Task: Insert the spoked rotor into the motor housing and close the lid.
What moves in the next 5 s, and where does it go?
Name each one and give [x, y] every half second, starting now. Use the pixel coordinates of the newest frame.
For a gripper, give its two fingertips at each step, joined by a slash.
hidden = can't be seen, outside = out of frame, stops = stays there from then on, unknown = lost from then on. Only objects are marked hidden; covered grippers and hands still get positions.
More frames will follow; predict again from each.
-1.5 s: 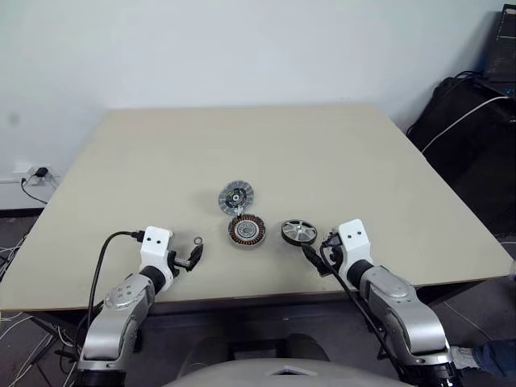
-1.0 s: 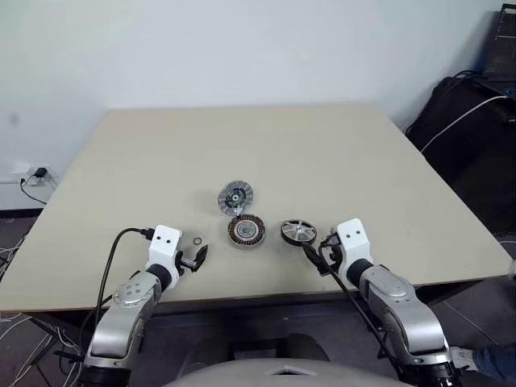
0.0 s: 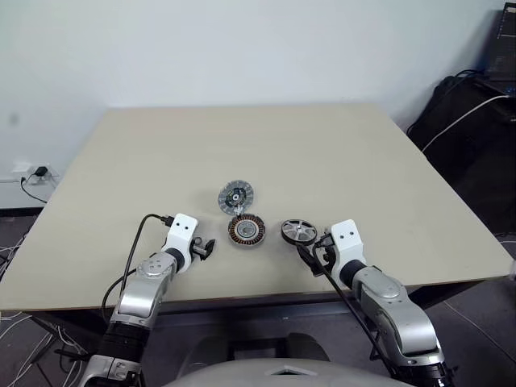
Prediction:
small metal ring: [198, 240] [200, 240] [203, 240] [229, 230] [252, 226] [248, 228] [245, 230] [245, 230] [245, 230] hidden hidden
left gripper: [214, 239]/[192, 240] [213, 240]/[196, 239] [212, 240]/[201, 238] [234, 230]/[226, 226] [258, 226]/[252, 221] [257, 226]/[251, 220] [255, 222]/[249, 217] [227, 226]/[223, 226] [209, 237]/[205, 235] stops
right gripper: [296, 245]/[324, 235] [296, 245]/[324, 235] [295, 244]/[324, 235] [294, 244]/[324, 235] [293, 244]/[323, 235] [293, 244]/[323, 235] [291, 241]/[321, 233] [268, 225]/[287, 217] [245, 229]/[260, 220] [240, 234]/[257, 225] [239, 231]/[254, 223]

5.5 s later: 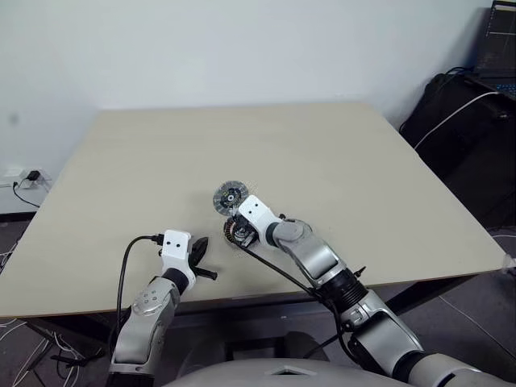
spoked rotor: [296, 232] [296, 232] [296, 232] [296, 232] [296, 232] [295, 231] [293, 227] [292, 223] [273, 216] [242, 219] [240, 220]
right gripper: [233, 231]/[250, 223] [233, 231]/[250, 223] [289, 208]/[310, 199] [310, 222]/[317, 228] [311, 217]/[321, 229] [305, 218]/[313, 229] [302, 219]/[308, 230] [298, 221]/[303, 231] [278, 215]/[282, 225] [246, 217]/[251, 227] [245, 216]/[250, 227]

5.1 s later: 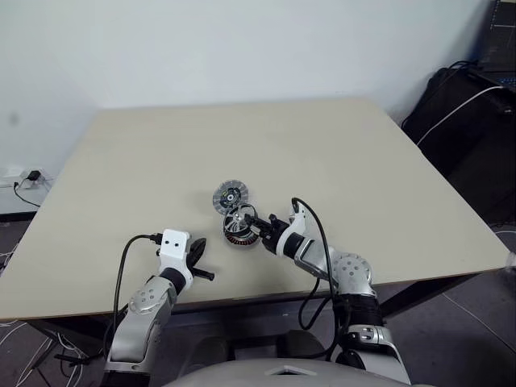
spoked rotor: [240, 220] [241, 223] [241, 229] [243, 231] [243, 231] [243, 231] [243, 231] [243, 230] [246, 228] [251, 231] [258, 236]
motor housing with copper coils: [243, 231] [243, 231] [243, 231] [243, 231] [243, 231] [243, 231] [243, 231] [243, 231] [246, 230] [251, 233] [258, 238]
round gray motor lid: [231, 198] [231, 198] [229, 198] [229, 198] [229, 198] [229, 198] [229, 198] [230, 198] [235, 196] [251, 198] [276, 208]
left gripper: [206, 239]/[203, 238] [206, 239]/[203, 238] [208, 238]/[204, 236] [210, 237]/[207, 235] [216, 234]/[213, 232] [215, 236]/[212, 234] stops
right gripper: [245, 216]/[250, 227] [247, 219]/[252, 229] [248, 213]/[258, 231] [263, 218]/[269, 222] [245, 227]/[258, 212] [246, 231]/[256, 217] [252, 238]/[257, 217] [250, 244]/[253, 217] [250, 242]/[253, 216] [250, 244]/[259, 220] [248, 241]/[270, 228]

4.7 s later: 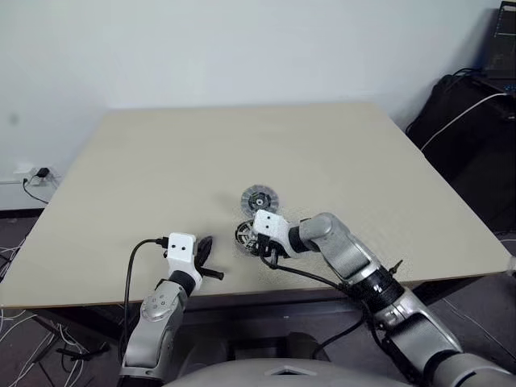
spoked rotor: [253, 235] [262, 236] [258, 239] [258, 239] [259, 239] [261, 236] [263, 238] [261, 239] stops
round gray motor lid: [260, 202] [287, 212] [281, 211] [281, 211] [282, 211] [290, 214] [299, 225] [296, 230] [291, 232] [289, 234] [285, 233]
right gripper: [248, 248]/[263, 224] [248, 236]/[275, 230] [241, 241]/[272, 226] [260, 255]/[263, 226] [261, 255]/[265, 226] [264, 252]/[268, 225] [259, 252]/[271, 227] [248, 248]/[268, 227] [232, 205]/[255, 186] [275, 207]/[291, 192] [309, 233]/[314, 225]

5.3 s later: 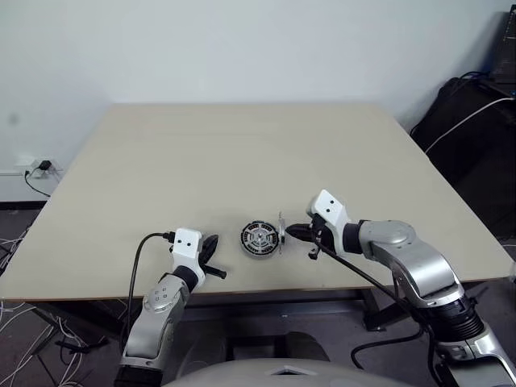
round gray motor lid: [281, 232] [267, 233] [258, 239] stops
left gripper: [218, 236]/[215, 235] [215, 237]/[212, 235] [215, 237]/[212, 235] [215, 237]/[212, 235] [215, 236]/[212, 234] [215, 235]/[212, 233] [215, 235]/[212, 233] [215, 235]/[212, 233] [215, 235]/[212, 233] [215, 235]/[212, 233] [227, 225]/[224, 223]
right gripper: [285, 231]/[288, 227] [271, 231]/[273, 227] [257, 234]/[260, 229] [255, 237]/[264, 224] [245, 247]/[264, 222] [245, 246]/[264, 223] [246, 242]/[265, 223] stops

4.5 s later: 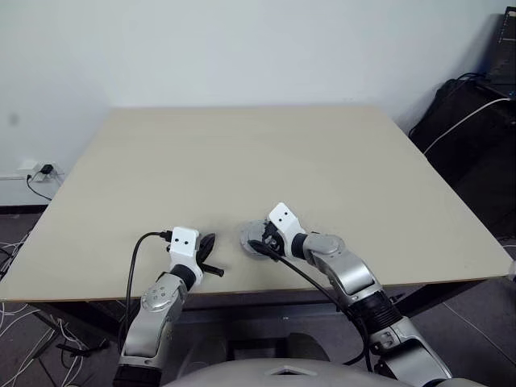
left gripper: [215, 235]/[212, 233] [227, 225]/[224, 223] [241, 210]/[238, 208] [246, 223]/[243, 217] [250, 235]/[248, 227] [252, 237]/[251, 228] [253, 240]/[254, 230] [253, 240]/[253, 230] [250, 240]/[250, 230] [247, 240]/[247, 229] [244, 240]/[244, 228]
right gripper: [248, 242]/[265, 223] [248, 241]/[265, 222] [248, 241]/[265, 222] [248, 242]/[265, 223] [248, 243]/[265, 223] [264, 254]/[283, 233] [280, 255]/[295, 246] [273, 237]/[279, 246] [270, 238]/[277, 248] [267, 239]/[275, 250] [266, 245]/[274, 256]

